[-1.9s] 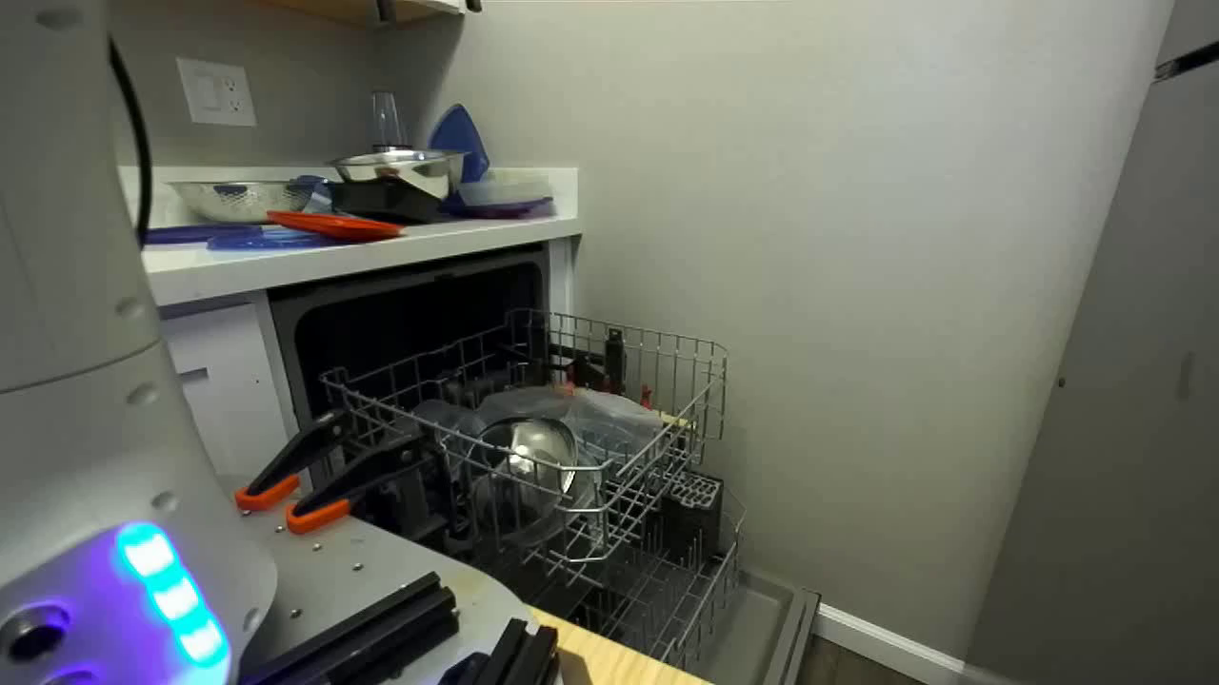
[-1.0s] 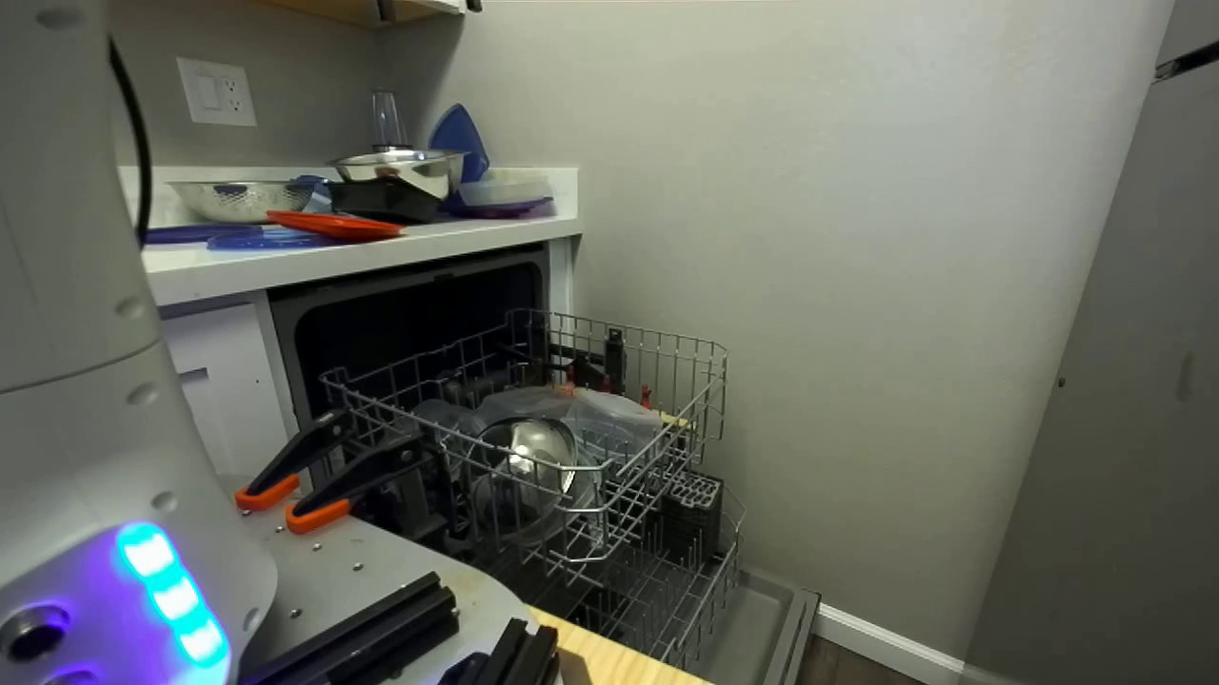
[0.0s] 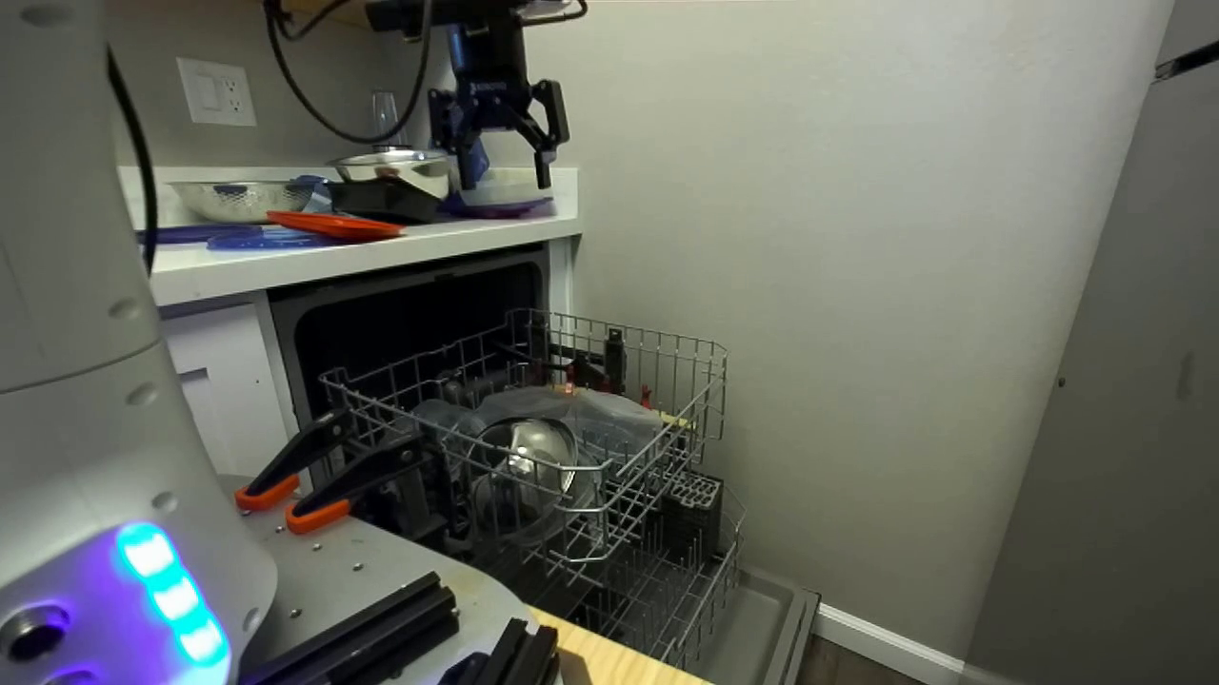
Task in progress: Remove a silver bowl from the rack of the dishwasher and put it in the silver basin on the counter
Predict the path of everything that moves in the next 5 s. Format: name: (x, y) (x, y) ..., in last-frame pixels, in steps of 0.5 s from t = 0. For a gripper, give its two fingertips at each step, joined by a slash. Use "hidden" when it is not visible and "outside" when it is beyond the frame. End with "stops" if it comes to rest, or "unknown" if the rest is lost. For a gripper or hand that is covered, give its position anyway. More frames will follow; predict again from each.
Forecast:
gripper: (541, 188)/(473, 191) (561, 255)/(497, 249) (556, 289)/(496, 271) (555, 294)/(496, 275) (555, 294)/(496, 275) (566, 293)/(505, 270) (579, 332)/(523, 304) (572, 355)/(526, 324) (571, 380)/(531, 347) (570, 401)/(533, 368) (573, 420)/(538, 388)

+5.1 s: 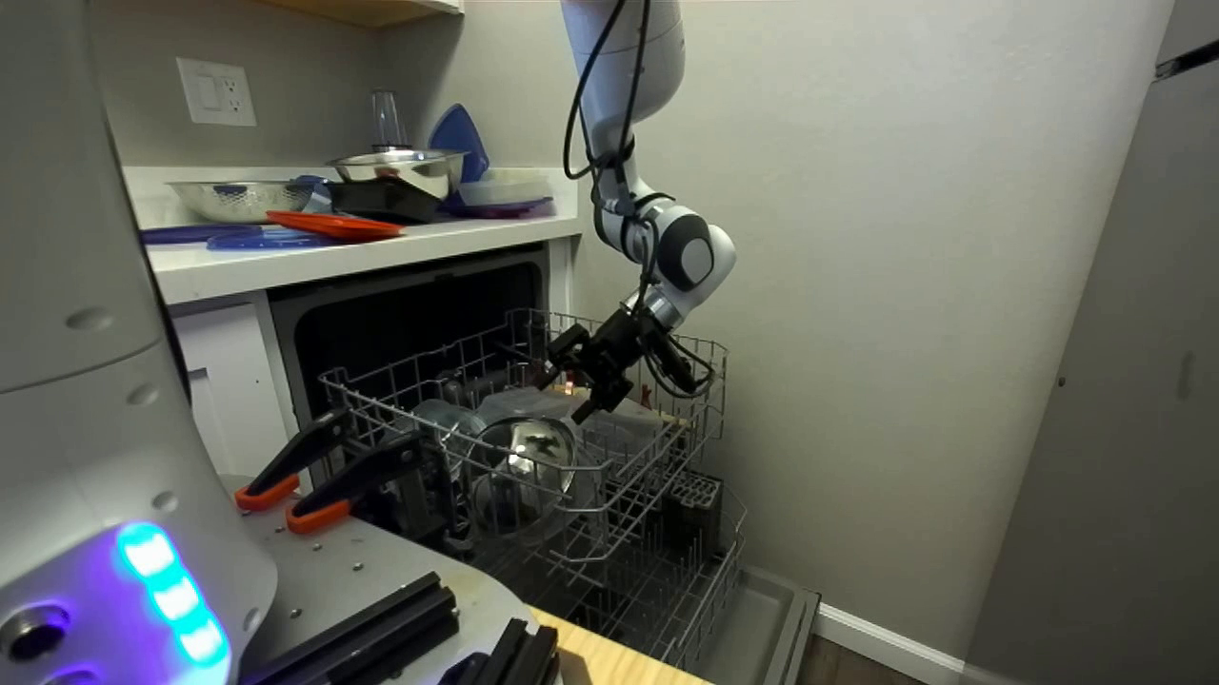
small silver bowl: (526, 459) (526, 459) (526, 459) (526, 459) (522, 451) (517, 443) (515, 441) (507, 438) (486, 422) (485, 390) (499, 347)
clear plastic container: (531, 487) (531, 487) (531, 487) (531, 487) (533, 482) (533, 477) (535, 474) (538, 469) (543, 451) (539, 429) (547, 414)
gripper: (574, 422)/(539, 390) (577, 437)/(543, 406) (582, 438)/(549, 408) (577, 449)/(544, 419) (563, 434)/(536, 397) (552, 424)/(528, 384) (541, 420)/(527, 397) (531, 410)/(528, 405) (504, 381)/(503, 377) (508, 360)/(506, 355) (523, 290)/(520, 285)

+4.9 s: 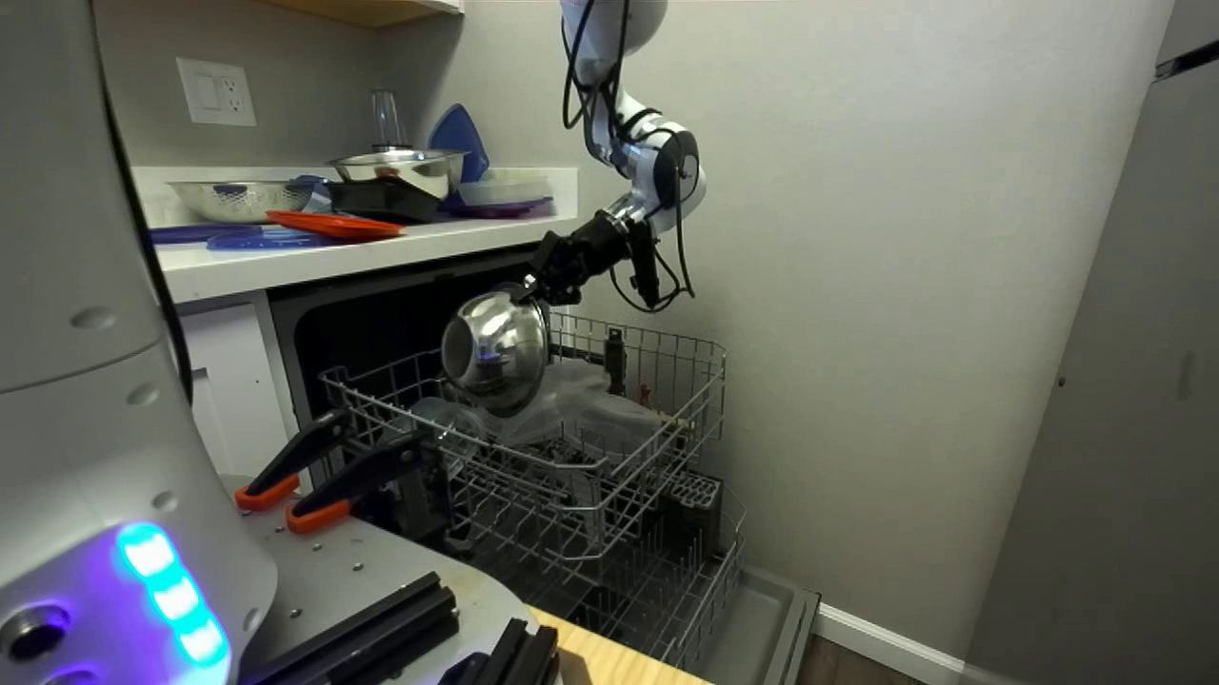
small silver bowl: (495, 354) (511, 328) (531, 310) (533, 263) (535, 215) (536, 178) (538, 167) (539, 167) (517, 161) (447, 137) (360, 120)
clear plastic container: (537, 405) (575, 436) (587, 455) stops
gripper: (518, 307)/(516, 302) (533, 271)/(530, 267) (545, 262)/(543, 258) (537, 212)/(533, 208) (530, 171)/(527, 167) (520, 128)/(517, 125) (527, 124)/(523, 121) (526, 124)/(523, 121) (508, 121)/(505, 118) (439, 102)/(436, 100) (358, 82)/(357, 81)

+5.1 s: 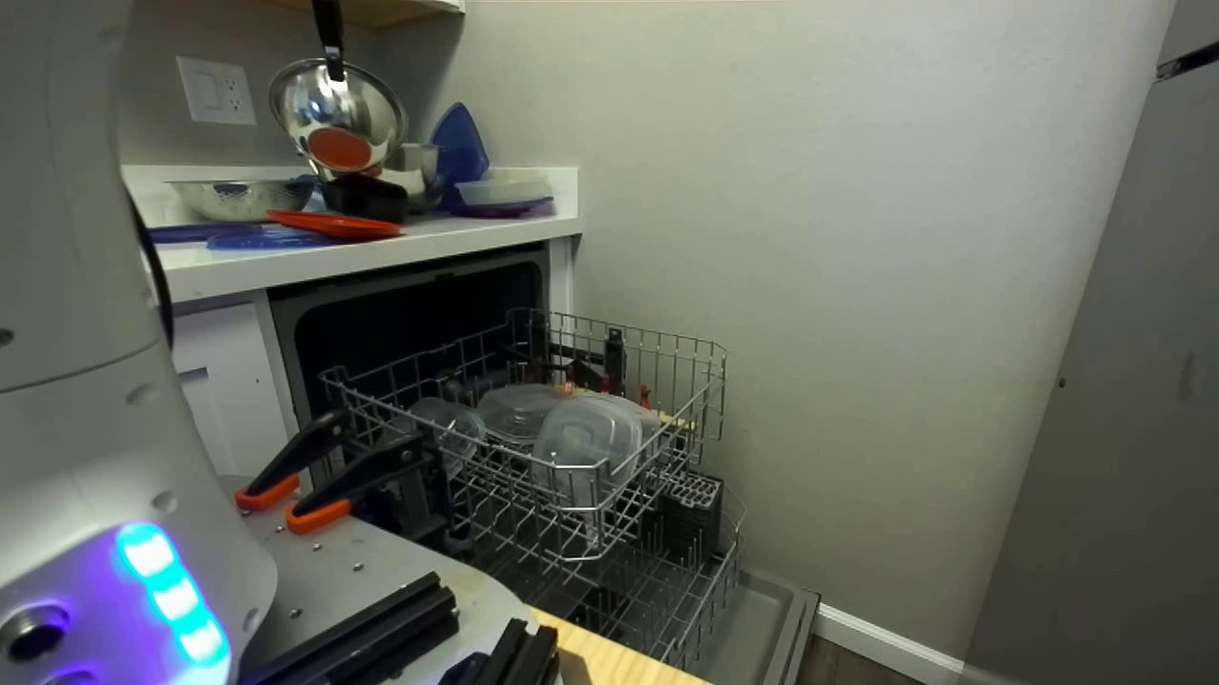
small silver bowl: (337, 116) (285, 111) (221, 96) (223, 86) (272, 79) (318, 77) (351, 90) (368, 108) (361, 127) (348, 154) (352, 173)
gripper: (341, 80)/(340, 79) (302, 79)/(303, 78) (232, 65)/(233, 65) (262, 58)/(264, 57) (292, 48)/(294, 47) (332, 43)/(334, 43) (357, 63)/(358, 64) (369, 84)/(369, 86) (363, 109)/(364, 112) (346, 125)/(346, 130) (336, 117)/(333, 132)

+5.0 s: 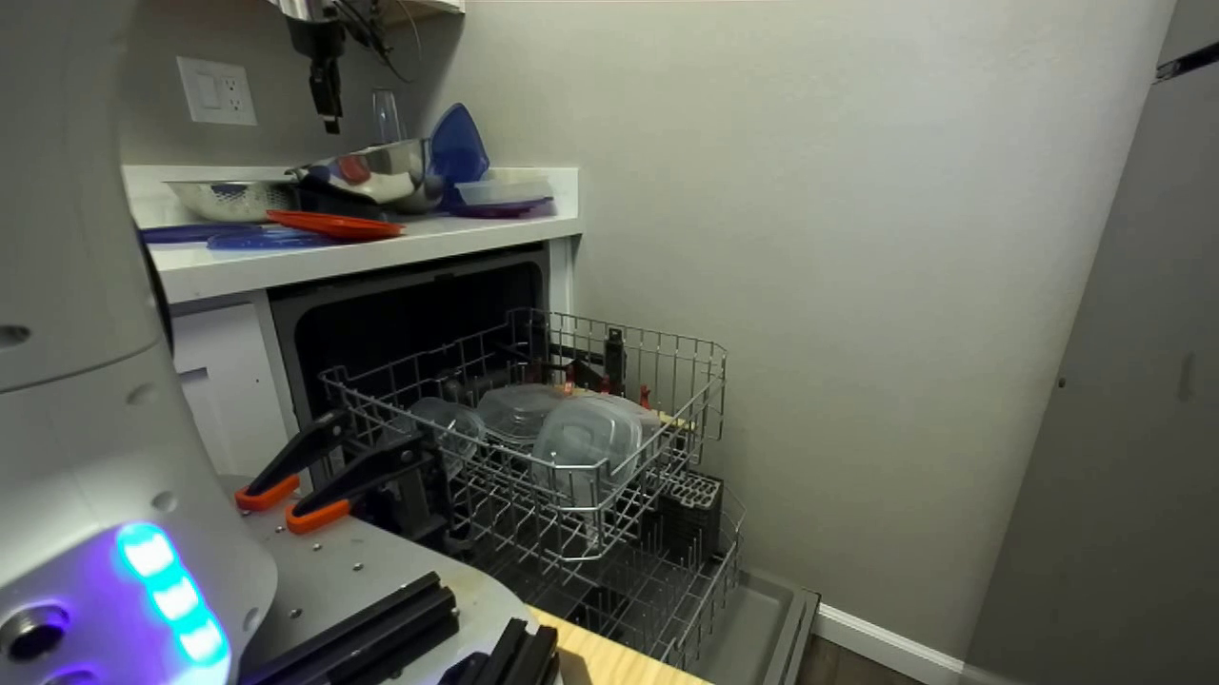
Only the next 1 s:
gripper: (336, 117)/(333, 132) (332, 100)/(327, 120) (332, 88)/(325, 105)

